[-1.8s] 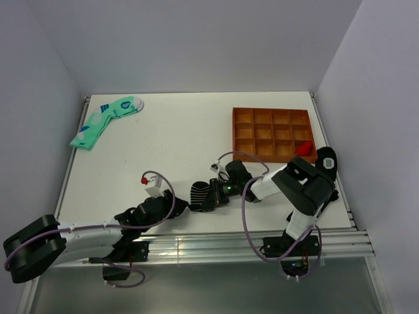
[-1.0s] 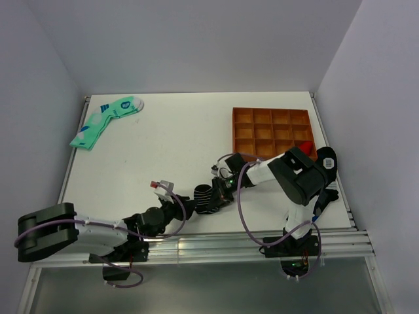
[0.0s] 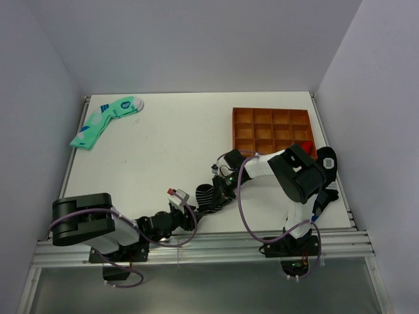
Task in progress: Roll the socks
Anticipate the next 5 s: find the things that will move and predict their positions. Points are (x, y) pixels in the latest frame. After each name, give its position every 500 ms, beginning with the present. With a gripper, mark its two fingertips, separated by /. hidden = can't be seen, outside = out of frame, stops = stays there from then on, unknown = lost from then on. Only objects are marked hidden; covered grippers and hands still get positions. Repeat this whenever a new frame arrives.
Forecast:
robot's left gripper: (197, 207)/(204, 213) (200, 207)/(207, 212) (201, 201)/(210, 207) (203, 205)/(210, 211) (206, 205)/(212, 211) (206, 207)/(212, 211) (210, 208)/(210, 208) (214, 205)/(214, 205) (213, 203)/(213, 203) (212, 204)/(212, 204) (206, 206)/(206, 206)
robot's right gripper: (211, 209)/(212, 209) (211, 209)/(212, 209) (211, 209)/(212, 209) (212, 209)/(213, 210) (212, 210)/(213, 210) (212, 210)/(213, 210) (213, 210)/(214, 210) (215, 205)/(220, 206) (217, 187)/(222, 187) (220, 192)/(223, 191) (213, 198)/(216, 196)

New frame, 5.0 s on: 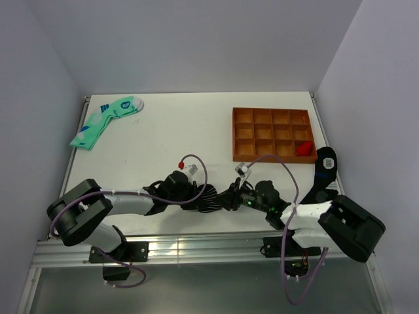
robot's left gripper: (206, 206)/(206, 206) (202, 208)/(202, 208) (201, 208)/(201, 208) (200, 208)/(200, 208) (199, 208)/(199, 208) (199, 207)/(199, 207) (197, 206)/(197, 206) (195, 205)/(195, 205) (194, 204)/(197, 204) (188, 200)/(193, 199) (187, 201)/(192, 202)
robot's right gripper: (213, 199)/(215, 196) (207, 209)/(210, 206) (203, 211)/(206, 207) (202, 211)/(206, 206) (201, 212)/(205, 207) (200, 210)/(202, 208) (198, 209)/(199, 207) (196, 208)/(198, 207) (198, 208)/(199, 207) (201, 208)/(202, 207) (205, 208)/(206, 208)

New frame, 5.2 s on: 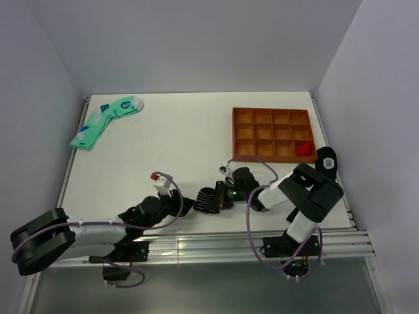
black striped sock: (207, 201) (209, 201) (210, 201) (211, 201) (213, 200) (218, 197) (220, 196) (218, 197) (213, 200) stops
robot's left gripper: (189, 199)/(195, 200) (195, 204)/(201, 207) (198, 202)/(204, 205) (200, 202)/(205, 204) (208, 201)/(208, 201) (213, 198)/(213, 198) (213, 196)/(213, 196) (210, 198)/(210, 198) (206, 201)/(206, 201) stops
robot's right gripper: (206, 208)/(206, 208) (208, 208)/(209, 208) (208, 208)/(209, 208) (209, 208)/(209, 208) (211, 207)/(212, 207) (215, 202)/(221, 203) (226, 199)/(232, 200) (227, 194)/(232, 193) (215, 204)/(219, 201) (211, 210)/(215, 206) (208, 211)/(213, 207)

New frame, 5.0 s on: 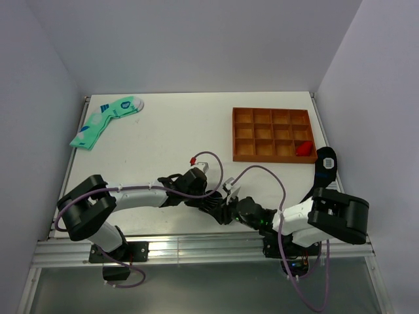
black striped sock: (210, 201) (210, 202) (209, 203) (207, 205) (204, 207) (204, 207) (204, 207) (205, 207) (206, 207) (208, 207) (213, 205)
robot's left gripper: (205, 204)/(205, 204) (205, 204)/(205, 204) (204, 205)/(204, 205) (200, 207)/(200, 207) (196, 211)/(196, 211) (188, 210)/(193, 210) (189, 211)/(196, 212) (191, 210)/(198, 212) (196, 210)/(202, 212) (200, 209)/(201, 210) (206, 208)/(208, 208)
robot's right gripper: (208, 211)/(213, 207) (207, 211)/(211, 208) (209, 209)/(211, 209) (207, 209)/(208, 209) (204, 212)/(205, 212) (204, 213)/(205, 213) (205, 213)/(206, 213) (206, 214)/(207, 214) (206, 214)/(207, 214) (207, 214)/(208, 214) (211, 211)/(214, 211)

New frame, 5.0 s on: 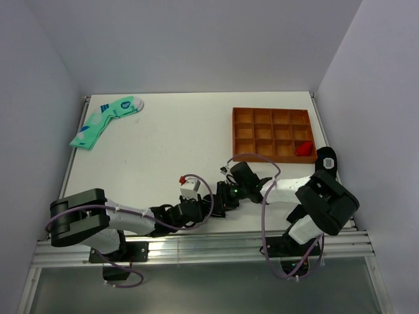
black striped sock: (213, 205) (212, 207) (209, 209) (207, 210) (206, 210) (205, 211) (205, 211) (204, 211) (203, 212) stops
robot's left gripper: (206, 208)/(208, 208) (206, 210)/(208, 210) (202, 212)/(204, 212) (200, 213)/(201, 213) (198, 214)/(199, 214) (199, 214)/(200, 214) (199, 214)/(200, 214) (198, 213)/(199, 212) (197, 212)/(198, 212) (189, 211)/(193, 210) (183, 210)/(188, 209)
robot's right gripper: (211, 211)/(214, 211) (220, 202)/(226, 202) (220, 198)/(225, 197) (210, 208)/(215, 205) (205, 215)/(210, 210) (204, 220)/(208, 214) (203, 219)/(207, 214) (201, 217)/(204, 215) (203, 215)/(204, 214) (202, 215)/(203, 214) (199, 215)/(199, 215)

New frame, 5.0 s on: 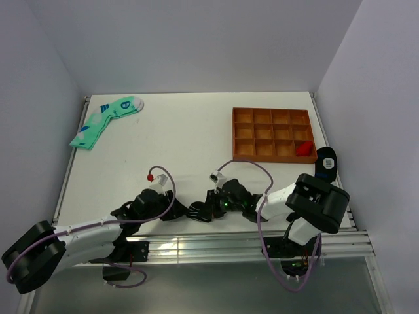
black striped sock: (200, 212) (200, 212) (200, 211) (201, 211) (205, 211) (208, 211) (208, 213) stops
robot's left gripper: (183, 210)/(188, 209) (186, 207)/(191, 207) (188, 212)/(194, 213) (192, 210)/(195, 211) (197, 208)/(199, 208) (201, 210)/(203, 210) (201, 213)/(203, 213) (202, 213)/(204, 213) (203, 213)/(204, 213) (202, 212)/(203, 212) (198, 209)/(203, 208)
robot's right gripper: (198, 215)/(199, 215) (200, 214)/(200, 214) (199, 215)/(200, 215) (199, 215)/(200, 215) (201, 213)/(204, 213) (214, 208)/(220, 207) (212, 211)/(217, 209) (208, 217)/(213, 213) (206, 221)/(211, 217) (206, 219)/(207, 218) (204, 218)/(206, 217)

